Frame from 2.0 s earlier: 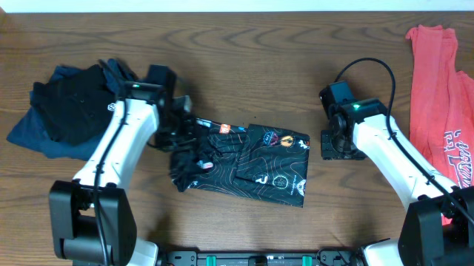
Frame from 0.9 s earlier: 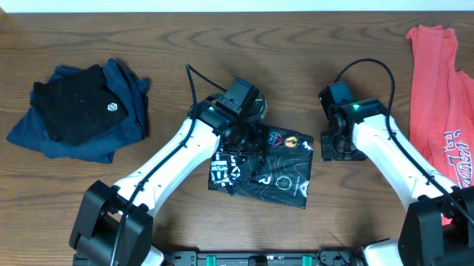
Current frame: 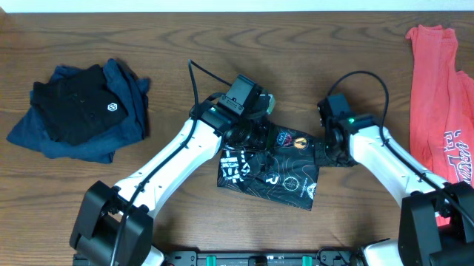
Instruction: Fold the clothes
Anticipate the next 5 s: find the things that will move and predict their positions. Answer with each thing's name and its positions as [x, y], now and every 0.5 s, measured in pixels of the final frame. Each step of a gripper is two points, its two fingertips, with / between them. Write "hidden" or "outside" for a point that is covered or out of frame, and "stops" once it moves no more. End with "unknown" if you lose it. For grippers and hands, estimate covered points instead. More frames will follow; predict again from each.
robot's left gripper: [273, 144]/[274, 144] [270, 138]/[271, 138] [274, 141]/[276, 142] [283, 145]/[286, 146] [295, 150]/[298, 151] [281, 150]/[292, 156] [233, 124]/[246, 127] [234, 136]/[247, 139] stops
robot's right gripper: [321, 159]/[337, 160] [316, 165]/[332, 165] [314, 165]/[330, 165] [314, 165]/[330, 165] [314, 166]/[330, 166] [315, 168]/[332, 168] [295, 133]/[314, 129] [287, 148]/[303, 141] [298, 142]/[298, 142] [332, 148]/[336, 148] [303, 157]/[310, 157]

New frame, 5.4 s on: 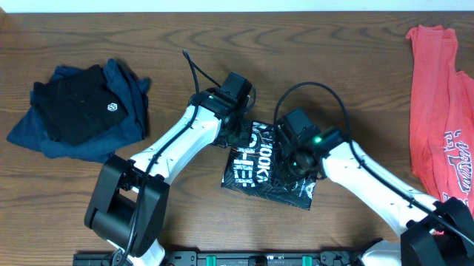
black printed jersey: [271, 164] [271, 164] [273, 164] [273, 164] [273, 164] [273, 164] [273, 164] [278, 163] [280, 165] [282, 167] [265, 156]
robot's left gripper: [233, 139]/[247, 141] [233, 139]/[247, 141] [233, 139]/[247, 141] [232, 141]/[246, 143] [232, 141]/[246, 143] [232, 141]/[246, 143] [232, 141]/[246, 143] [232, 141]/[246, 143] [228, 139]/[252, 144] [245, 144]/[267, 150] [256, 150]/[257, 150]
robot's right gripper: [279, 176]/[292, 171] [287, 179]/[287, 179] [313, 195]/[313, 195] [307, 187]/[313, 187] [297, 154]/[309, 156] [307, 151]/[309, 152] [320, 146]/[320, 146] [327, 149]/[331, 150] [325, 156]/[330, 157] [327, 150]/[333, 152] [327, 151]/[333, 152]

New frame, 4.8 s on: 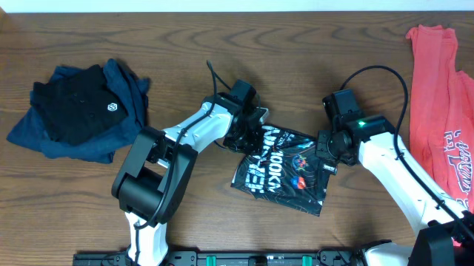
black printed jersey: [284, 168] [238, 138] [180, 106] [128, 89] [90, 93] [78, 97] [76, 100] stops
robot's left gripper: [258, 152]/[262, 153] [222, 131]/[223, 131] [145, 92]/[146, 92] [98, 81]/[100, 81] [39, 89]/[40, 89] [14, 103]/[51, 84] [122, 88]/[157, 81] [164, 143]/[200, 145] [155, 138]/[196, 145] [141, 149]/[184, 155] [141, 149]/[184, 155]
robot's right gripper: [327, 151]/[333, 152] [327, 152]/[334, 153] [328, 152]/[335, 153] [328, 152]/[335, 153] [328, 152]/[336, 153] [327, 152]/[336, 153] [305, 127]/[339, 133] [308, 125]/[344, 124] [332, 129]/[375, 133] [344, 144]/[387, 150] [345, 149]/[388, 155]

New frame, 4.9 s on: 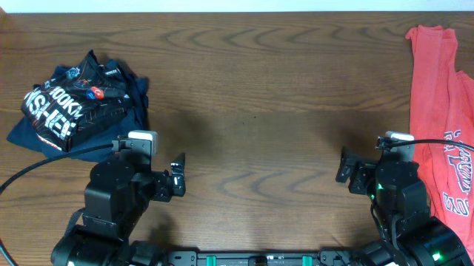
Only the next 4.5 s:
robot's left gripper: [141, 149]/[184, 155] [141, 149]/[184, 155] [140, 149]/[183, 155] [140, 149]/[183, 155] [140, 149]/[183, 155] [133, 156]/[176, 160] [131, 168]/[170, 167] [127, 149]/[167, 148] stops
robot's right gripper: [345, 148]/[388, 154] [366, 150]/[408, 161] [355, 143]/[395, 145] [337, 152]/[377, 146] stops

